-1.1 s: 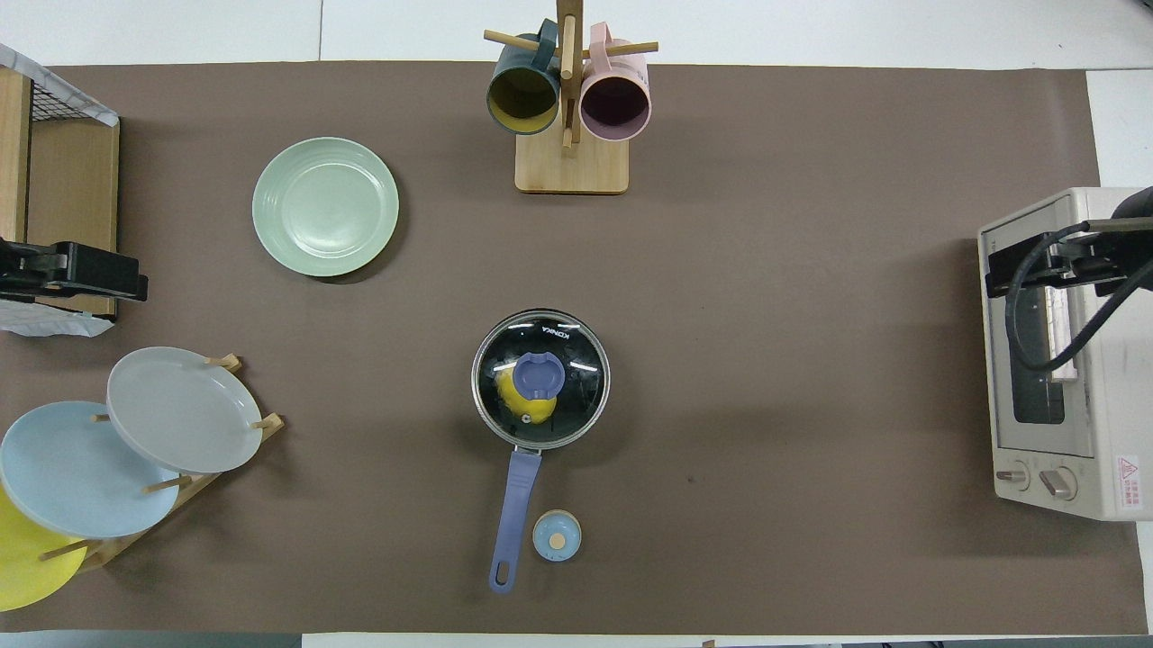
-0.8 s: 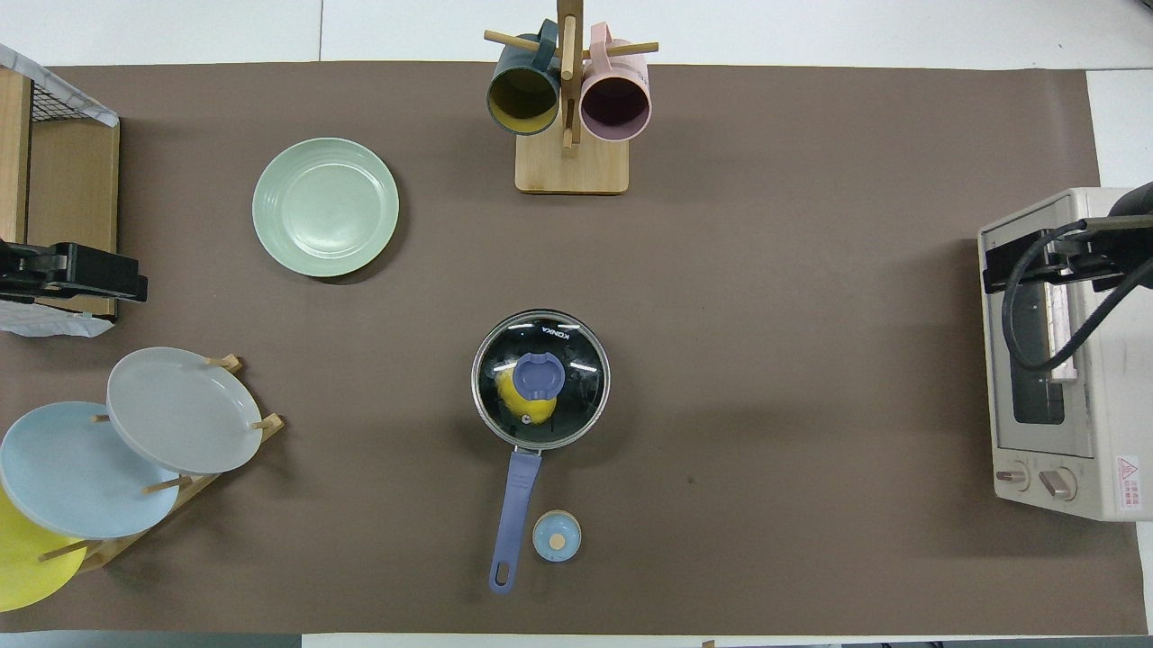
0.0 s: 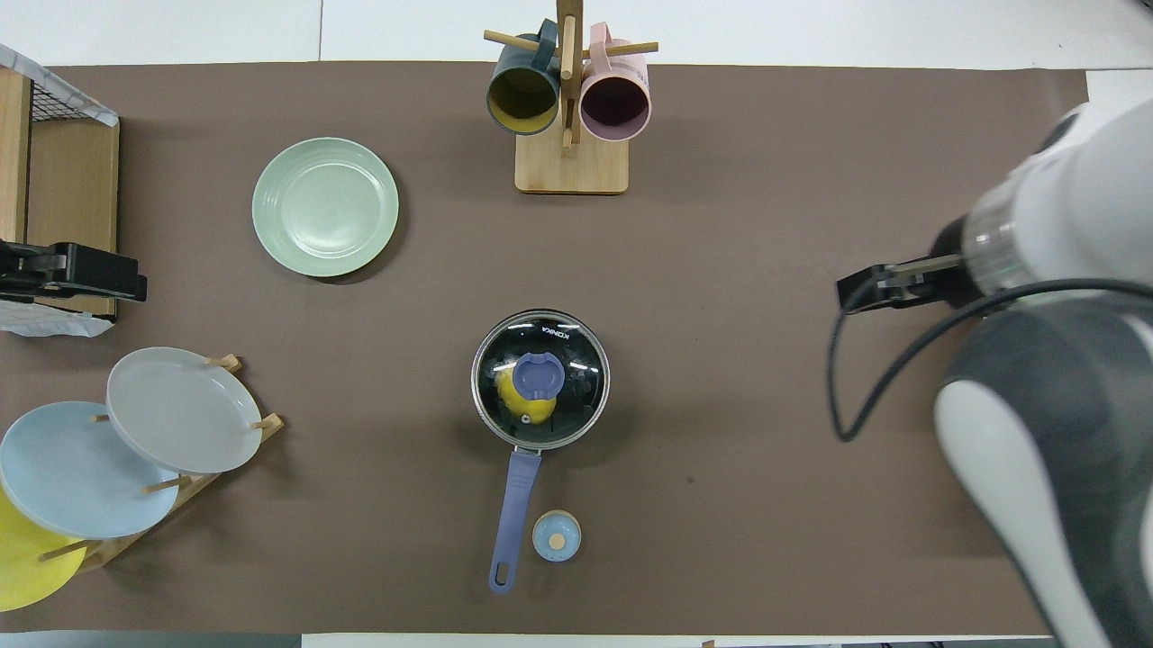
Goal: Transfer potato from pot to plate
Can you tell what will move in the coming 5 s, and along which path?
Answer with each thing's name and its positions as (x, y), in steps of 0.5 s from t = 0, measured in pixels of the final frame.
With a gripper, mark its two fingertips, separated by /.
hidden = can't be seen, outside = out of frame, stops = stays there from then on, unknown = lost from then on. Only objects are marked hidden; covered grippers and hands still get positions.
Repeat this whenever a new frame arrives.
glass lid with blue knob: (541, 378) (541, 378) hidden (541, 378) (542, 377) (579, 359) (715, 291) (813, 293) (814, 310) stops
robot's left gripper: (133, 285)/(29, 289) (133, 285)/(29, 289) (134, 286)/(30, 289) (140, 286)/(36, 288) (141, 286)/(37, 288) (144, 286)/(40, 288) (381, 309)/(290, 317) (562, 359)/(489, 366) (564, 365)/(496, 371) (560, 371)/(494, 377) (567, 372)/(503, 380)
robot's right gripper: (945, 288)/(849, 302) (629, 354)/(546, 361) (569, 374)/(492, 381) (574, 381)/(501, 388) (566, 386)/(517, 391) (609, 337)/(557, 343) (800, 264)/(750, 278) (849, 298)/(806, 311) (860, 302)/(803, 319) (951, 269)/(869, 291) (1044, 286)/(949, 306)

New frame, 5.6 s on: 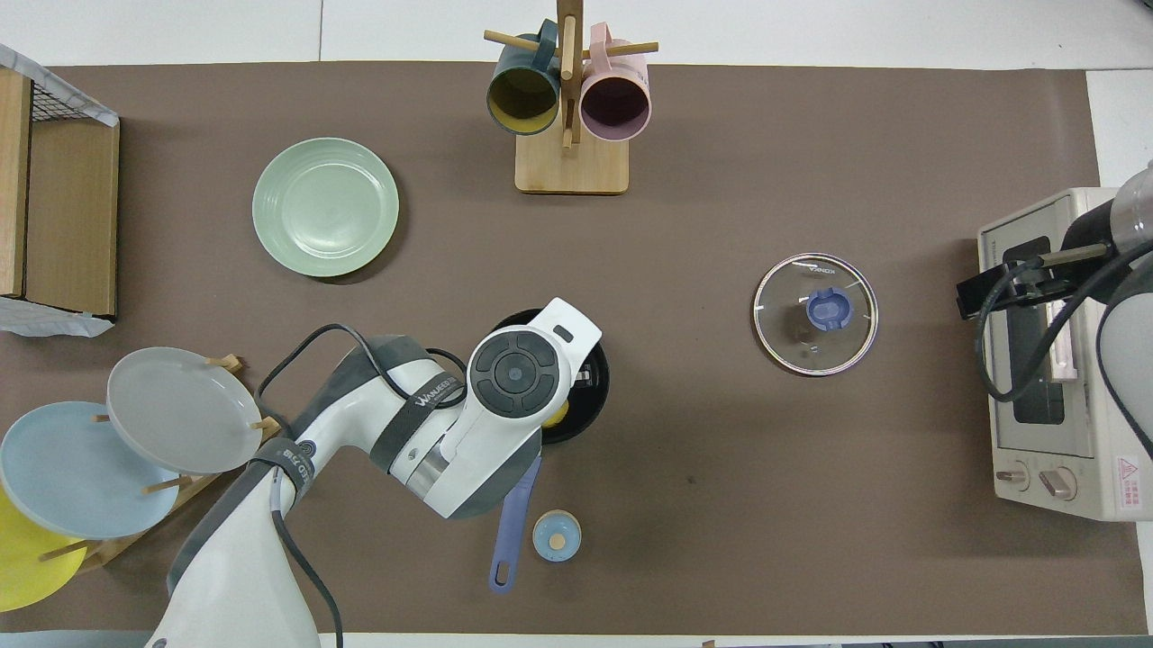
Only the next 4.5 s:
yellow potato: (539, 396) (526, 381) (406, 298) (301, 222) (309, 193) (327, 198) (336, 198) (343, 194) stops
robot's left gripper: (561, 374)/(515, 380) (554, 359)/(510, 366) (407, 254)/(353, 272) (308, 181)/(258, 186) (337, 175)/(295, 174) (344, 191)/(301, 187) (259, 168)/(183, 165) (114, 243)/(10, 249) (107, 317)/outside (135, 285)/(36, 296)

